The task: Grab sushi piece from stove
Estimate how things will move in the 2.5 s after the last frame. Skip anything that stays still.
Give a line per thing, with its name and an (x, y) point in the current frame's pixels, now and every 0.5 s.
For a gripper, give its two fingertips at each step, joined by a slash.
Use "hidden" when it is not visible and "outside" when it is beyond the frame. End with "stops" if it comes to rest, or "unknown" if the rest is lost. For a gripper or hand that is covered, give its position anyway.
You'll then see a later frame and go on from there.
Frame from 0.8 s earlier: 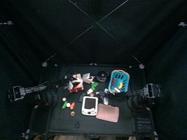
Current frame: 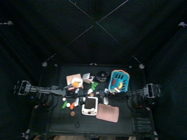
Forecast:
robot's left gripper: (88, 97)/(87, 104) (88, 104)/(88, 111) (91, 105)/(92, 112) (92, 107)/(93, 114) (92, 108)/(93, 115) (92, 108)/(93, 113)

